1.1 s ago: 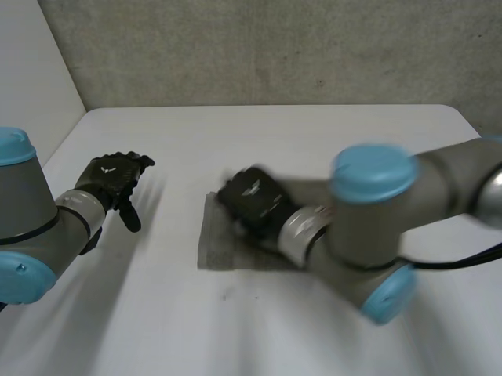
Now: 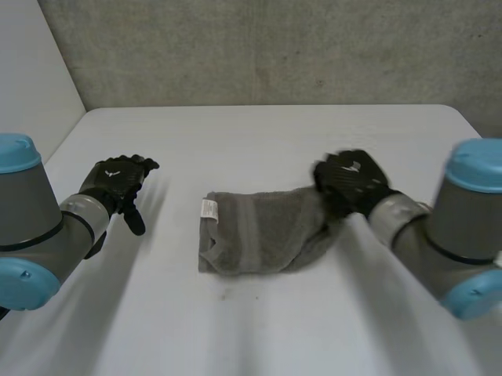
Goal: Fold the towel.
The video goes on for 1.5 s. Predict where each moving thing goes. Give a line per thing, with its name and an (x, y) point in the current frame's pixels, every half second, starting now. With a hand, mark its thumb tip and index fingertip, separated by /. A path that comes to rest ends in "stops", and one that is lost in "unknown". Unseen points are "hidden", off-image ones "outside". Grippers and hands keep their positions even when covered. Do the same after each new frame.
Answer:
gray towel: (265, 230) (254, 230) (252, 230) (243, 233)
left robot hand: (140, 232)/(158, 166) (150, 206)/(164, 135) (231, 224)/(246, 156) (226, 250)/(233, 189)
right robot hand: (330, 217)/(318, 182) (265, 240)/(235, 173) (312, 231)/(293, 163) (289, 244)/(269, 183)

